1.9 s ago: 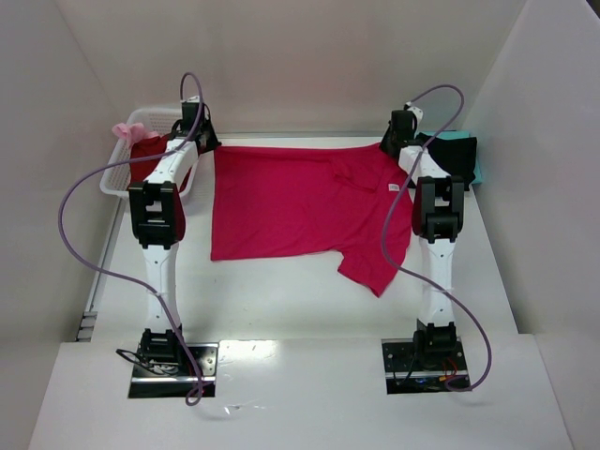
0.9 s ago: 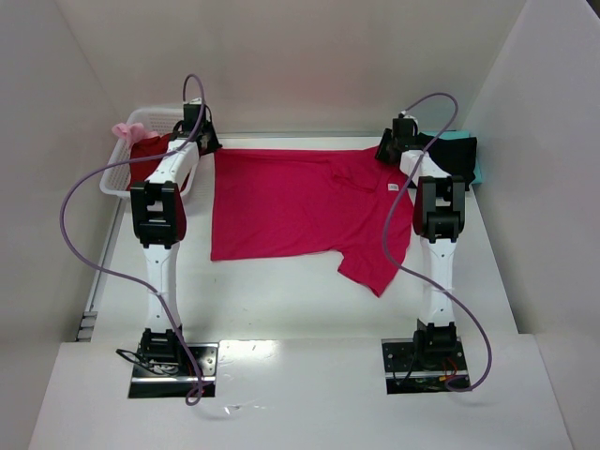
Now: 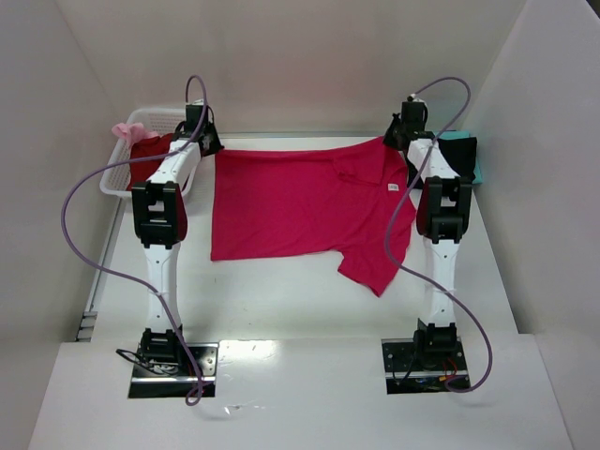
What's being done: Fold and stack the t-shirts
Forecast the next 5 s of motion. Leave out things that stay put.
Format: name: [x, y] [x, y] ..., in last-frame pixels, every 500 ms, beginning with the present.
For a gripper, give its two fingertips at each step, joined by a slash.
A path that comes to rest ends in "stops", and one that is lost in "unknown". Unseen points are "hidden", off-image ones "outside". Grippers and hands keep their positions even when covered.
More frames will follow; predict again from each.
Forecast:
robot's left gripper: [216, 149]/[216, 149] [217, 159]/[217, 159] [213, 155]/[213, 155] [212, 162]/[212, 162] [210, 151]/[210, 151] [217, 136]/[217, 136] [222, 139]/[222, 139] [222, 143]/[222, 143] [223, 146]/[223, 146] [223, 144]/[223, 144] [224, 140]/[224, 140]
robot's right gripper: [386, 141]/[386, 141] [395, 121]/[395, 121] [394, 145]/[394, 145] [393, 147]/[393, 147] [396, 137]/[396, 137] [395, 118]/[395, 118] [391, 130]/[391, 130] [396, 126]/[396, 126] [388, 146]/[388, 146] [389, 132]/[389, 132] [384, 136]/[389, 138]

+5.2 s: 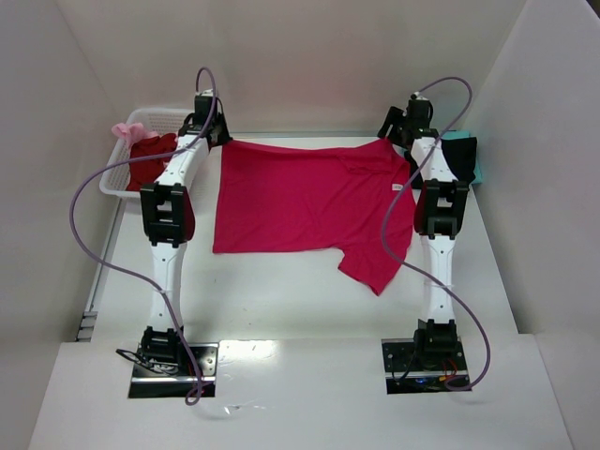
robot's right gripper: [379, 135]/[397, 142] [378, 154]/[393, 160] [376, 152]/[393, 159] [376, 149]/[394, 156] [377, 139]/[393, 145] [378, 143]/[394, 149] [378, 144]/[393, 149] [378, 151]/[390, 156] [381, 158]/[381, 158] [390, 126]/[390, 126] [398, 139]/[398, 139]

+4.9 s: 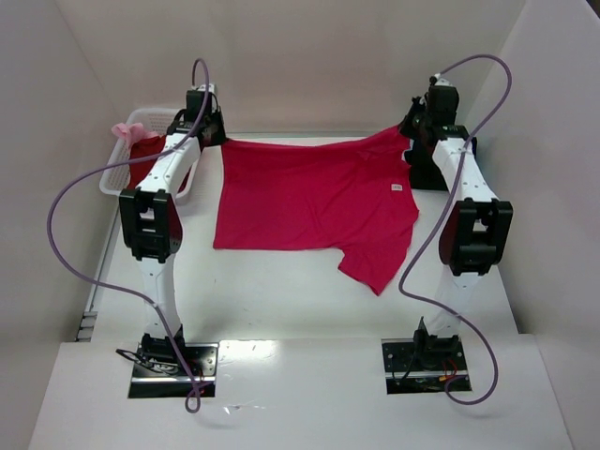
crimson t-shirt: [320, 199] [322, 209] stops
robot's left gripper: [222, 138]/[222, 138] [223, 165]/[223, 165] [224, 169]/[224, 169] [224, 184]/[224, 184] [226, 193]/[226, 193] [226, 193]/[226, 193] [217, 190]/[235, 186] [254, 171]/[274, 170] [253, 173]/[273, 173] [254, 182]/[274, 181] [246, 181]/[271, 179]
robot's right gripper: [399, 127]/[399, 127] [394, 163]/[394, 163] [391, 181]/[391, 181] [395, 181]/[395, 181] [402, 169]/[402, 169] [396, 176]/[396, 176] [394, 190]/[394, 190] [397, 183]/[399, 184] [393, 165]/[412, 175] [360, 191]/[374, 196] [363, 199]/[375, 202]

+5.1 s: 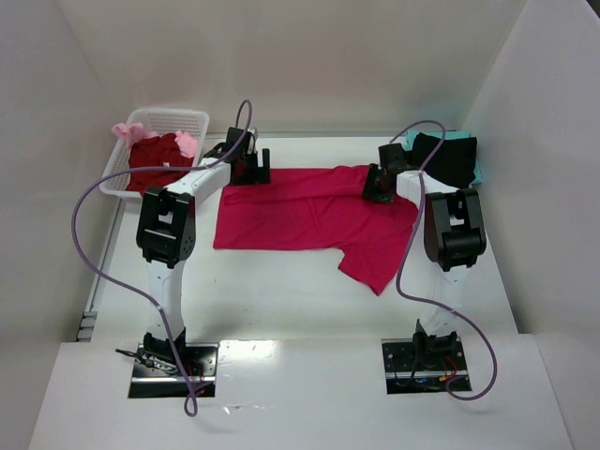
robot's right gripper: [363, 198]/[375, 201] [362, 189]/[372, 191] [359, 192]/[369, 194] [359, 195]/[368, 198] [358, 196]/[367, 198] [358, 198]/[367, 199] [364, 194]/[371, 194] [363, 194]/[369, 194] [360, 194]/[369, 195] [361, 196]/[364, 196] [362, 197]/[362, 197]

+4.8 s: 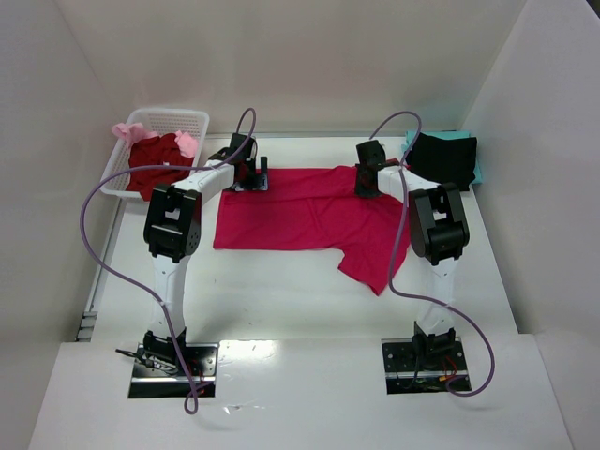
robot's right gripper: [362, 196]/[362, 196] [362, 197]/[362, 197] [362, 198]/[366, 198] [361, 202]/[367, 203] [365, 204]/[365, 204] [366, 195]/[366, 195] [362, 197]/[362, 197] [351, 221]/[353, 221] [364, 192]/[391, 199] [374, 168]/[397, 174] [388, 179]/[393, 181]

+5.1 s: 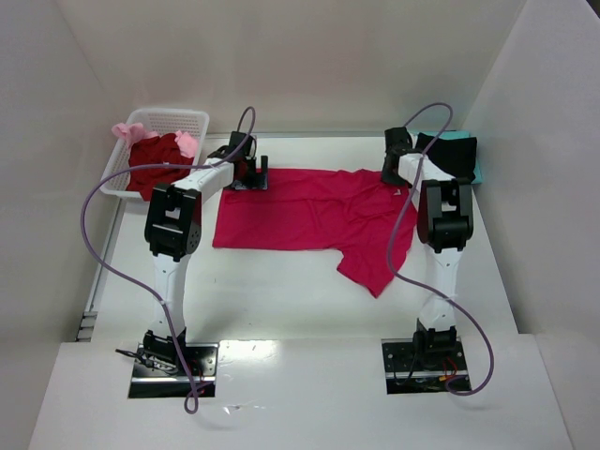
robot's left gripper: [237, 189]/[263, 189] [236, 189]/[262, 188] [235, 189]/[261, 188] [235, 169]/[261, 167] [235, 167]/[261, 165] [236, 161]/[262, 159] [250, 170]/[276, 170] [243, 181]/[268, 181] [233, 171]/[258, 167] [229, 170]/[254, 164] [217, 169]/[243, 165]
robot's right gripper: [389, 182]/[395, 184] [399, 187]/[420, 195] [393, 158]/[415, 167] [356, 179]/[375, 183] [348, 170]/[368, 173] [334, 165]/[355, 167] [359, 169]/[384, 173] [360, 171]/[385, 174] [357, 172]/[382, 175] [358, 163]/[383, 167] [366, 168]/[391, 173]

